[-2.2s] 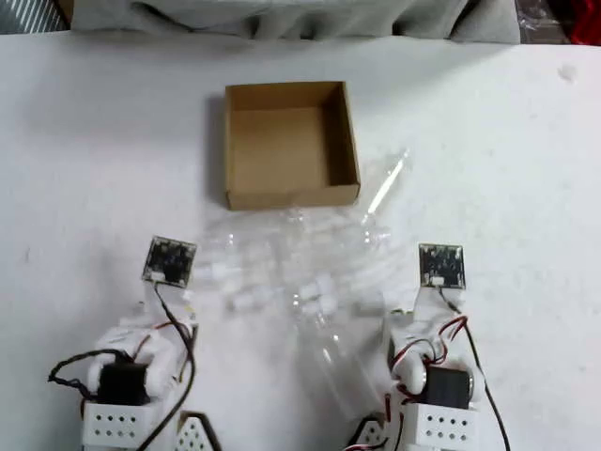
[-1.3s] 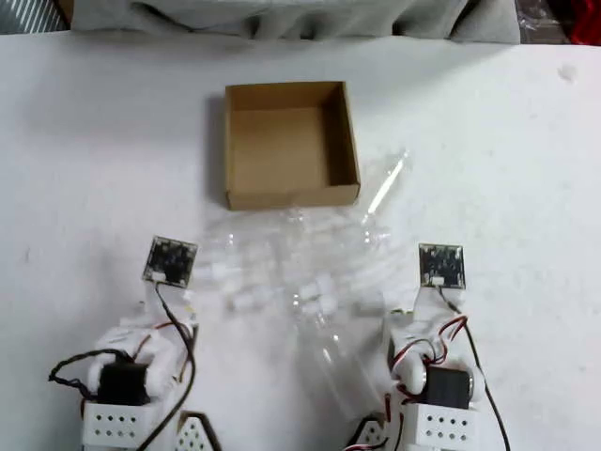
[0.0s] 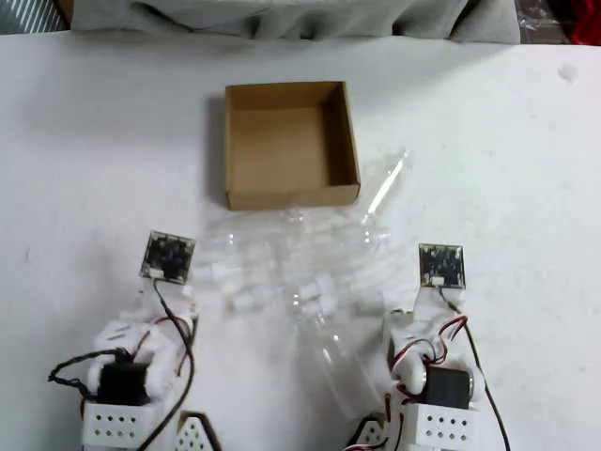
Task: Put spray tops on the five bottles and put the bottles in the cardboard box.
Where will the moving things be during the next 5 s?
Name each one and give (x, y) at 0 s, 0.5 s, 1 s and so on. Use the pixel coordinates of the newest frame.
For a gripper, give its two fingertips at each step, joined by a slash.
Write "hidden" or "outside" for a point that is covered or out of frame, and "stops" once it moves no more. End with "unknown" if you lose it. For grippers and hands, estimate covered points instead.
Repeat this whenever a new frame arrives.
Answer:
clear plastic bottle: (248, 248) (248, 248) (248, 248) (248, 248) (248, 248) (248, 248) (248, 248) (248, 248) (245, 256) (237, 260) (217, 286)
white spray top: (252, 299) (252, 299) (252, 299) (252, 299) (252, 299) hidden hidden hidden (220, 315) (220, 315) hidden
white spray top: (214, 272) (214, 272) (214, 272) (214, 272) (214, 272) (214, 272) (214, 272) (214, 272) (206, 289) (204, 293) hidden
clear plastic bottle: (340, 368) (340, 368) (340, 368) (340, 368) (336, 369) (330, 371) stops
left gripper: (177, 291)/(186, 293) (168, 267)/(177, 268) (169, 264)/(178, 266) (145, 251)/(155, 252) (117, 244)/(128, 243) (100, 241)/(117, 238) (86, 241)/(111, 235) (77, 241)/(119, 230) stops
right gripper: (411, 310)/(421, 310) (411, 310)/(421, 310) (405, 311)/(414, 310) (400, 305)/(410, 302) (392, 295)/(402, 289) (332, 292)/(345, 275) (247, 293)/(265, 261) (250, 297)/(272, 252) (247, 285)/(266, 252) (246, 286)/(265, 256) (237, 308)/(246, 274)

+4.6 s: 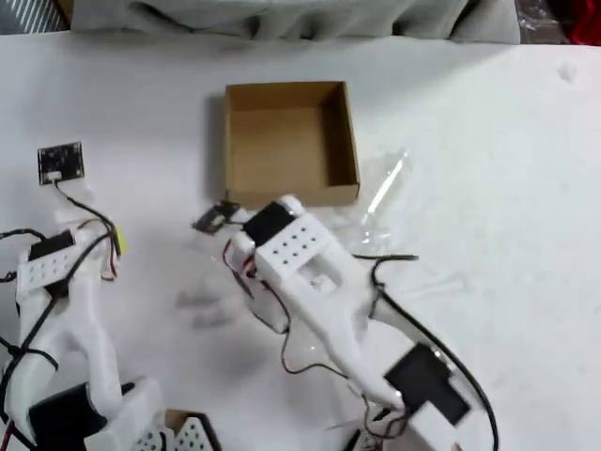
clear plastic bottle: (235, 261) (212, 292) (187, 308) (169, 305) stops
white spray top: (204, 293) hidden hidden (204, 293) (204, 293) (204, 293) (204, 293) (204, 293) (204, 288) (204, 277) (205, 268)
left gripper: (77, 241)/(121, 230) (77, 241)/(119, 230) (57, 249)/(95, 234) (25, 260)/(59, 237) (34, 252)/(70, 233) (62, 237)/(103, 228) (148, 261)/(158, 299) (177, 277)/(190, 319) (193, 276)/(208, 319) (194, 275)/(212, 314) (194, 275)/(215, 312)
right gripper: (246, 288)/(265, 257) (234, 313)/(241, 278) (215, 325)/(212, 287) (204, 305)/(196, 266) (267, 280)/(268, 247) (398, 276)/(423, 257) (421, 289)/(448, 286) (422, 289)/(449, 286) (419, 289)/(446, 285) (416, 289)/(443, 284) (414, 288)/(441, 283)

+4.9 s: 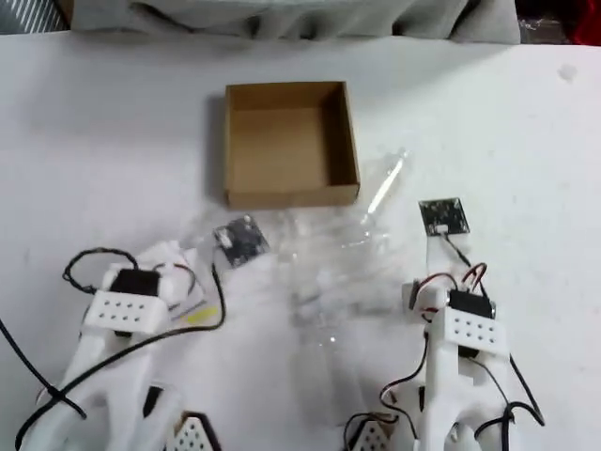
clear plastic bottle: (169, 303) (170, 303) (171, 303) (172, 303) (167, 294) (146, 272) (105, 252) (94, 252) (92, 252) (92, 252) (103, 245)
white spray top: (205, 269) (207, 263) (210, 258) (212, 253) stops
left gripper: (195, 274)/(215, 311) (191, 280)/(213, 314) (186, 285)/(210, 318) (181, 290)/(208, 321) (170, 277)/(194, 302) (146, 261)/(179, 275) (90, 233)/(130, 230) (79, 235)/(118, 226) (77, 235)/(115, 225) (77, 235)/(115, 225) (90, 227)/(130, 221)
right gripper: (414, 288)/(441, 283) (414, 288)/(441, 283) (414, 288)/(441, 283) (414, 288)/(441, 283) (410, 288)/(438, 282) (402, 289)/(429, 281) (345, 277)/(366, 256) (257, 321)/(259, 290) (230, 323)/(227, 291) (224, 312)/(221, 293) (260, 248)/(267, 233)

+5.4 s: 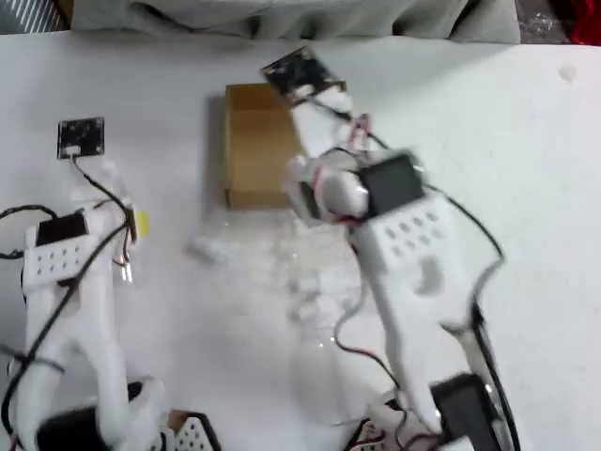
clear plastic bottle: (115, 239) (170, 212) (216, 192) (225, 205) (228, 209) stops
white spray top: (300, 171) (339, 98) (360, 41) (309, 48) (289, 53) (276, 59) (260, 74) (238, 103) (216, 132) (237, 150) (239, 162)
left gripper: (103, 219)/(146, 217) (156, 193)/(201, 201) (200, 176)/(249, 191) (208, 191)/(261, 203) (209, 195)/(264, 206) stops
right gripper: (297, 185)/(314, 172) (324, 98)/(352, 99) (336, 30)/(373, 41) (286, 36)/(324, 43) (265, 41)/(304, 46) (251, 47)/(291, 49) (235, 64)/(274, 63) (215, 97)/(250, 92) (195, 130)/(226, 122) (209, 139)/(258, 119) (241, 112)/(262, 105)

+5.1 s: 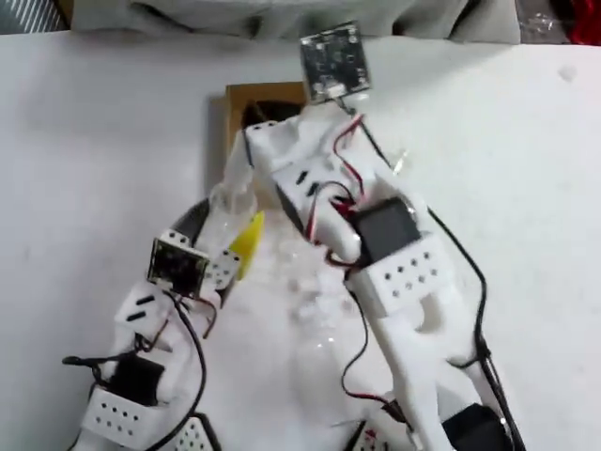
cardboard box: (291, 146) (291, 146) (291, 146) (291, 146) (291, 146) (289, 151) (287, 158) (285, 175) (285, 185) stops
clear plastic bottle: (228, 212) (224, 215) (220, 217) (220, 207) (199, 184) (193, 179) (193, 179) (193, 179) (194, 180) (203, 173) (218, 162)
white spray top: (239, 163) (230, 160) (222, 157) (215, 142) (191, 117) (184, 111) (183, 111) (183, 111) (184, 113) (195, 108) (212, 98)
clear plastic bottle: (326, 374) (326, 374) (326, 374) (326, 374) (326, 374) (327, 376) (328, 378) (328, 385) stops
clear plastic bottle: (344, 247) (344, 247) (344, 247) (344, 247) (344, 247) (343, 251) (342, 256) (341, 263) stops
left gripper: (208, 198)/(263, 210) (203, 199)/(259, 207) (198, 199)/(254, 204) (194, 188)/(249, 193) (177, 166)/(227, 168) (173, 160)/(222, 162) (173, 160)/(222, 161) (173, 160)/(223, 161) (174, 160)/(223, 162) (184, 155)/(232, 157) (201, 146)/(247, 147)
right gripper: (248, 105)/(261, 101) (280, 121)/(292, 117) (313, 138)/(323, 133) (332, 163)/(344, 158) (340, 152)/(365, 147) (338, 158)/(363, 151) (337, 167)/(356, 158) (336, 181)/(352, 172) (334, 186)/(352, 176) (331, 192)/(350, 182) (328, 204)/(344, 195)

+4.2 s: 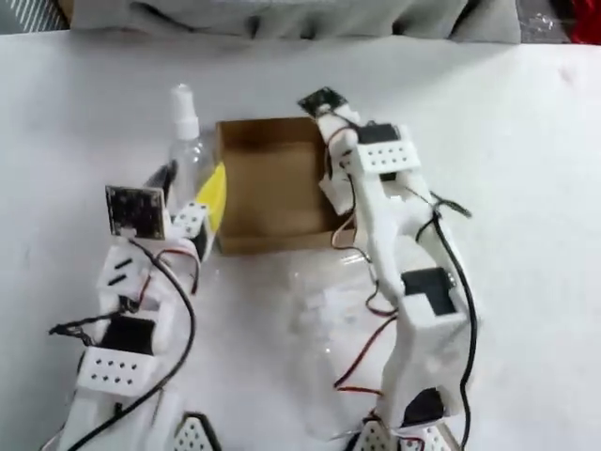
clear plastic bottle: (194, 180) (209, 169) (224, 157) (230, 149) (220, 146) (225, 157) (229, 170) (232, 186) (237, 198) (241, 202) (236, 185)
white spray top: (185, 114) (202, 104) (218, 94) (223, 87) (203, 83) (207, 92) (213, 103) (219, 117) (221, 129) (220, 138) (214, 123)
left gripper: (175, 161)/(224, 163) (191, 152)/(238, 153) (207, 143)/(252, 143) (214, 137)/(259, 136) (203, 135)/(247, 131) (206, 145)/(249, 141) (210, 157)/(255, 153) (213, 171)/(261, 169) (216, 179)/(268, 179) (219, 182)/(272, 182) (214, 166)/(265, 164)
right gripper: (332, 184)/(353, 174) (330, 196)/(347, 187) (327, 209)/(342, 201) (304, 230)/(316, 223) (253, 255)/(263, 249) (230, 255)/(239, 249) (231, 252)/(239, 245) (235, 255)/(243, 247) (244, 253)/(255, 244) (251, 251)/(263, 240) (286, 227)/(296, 222)

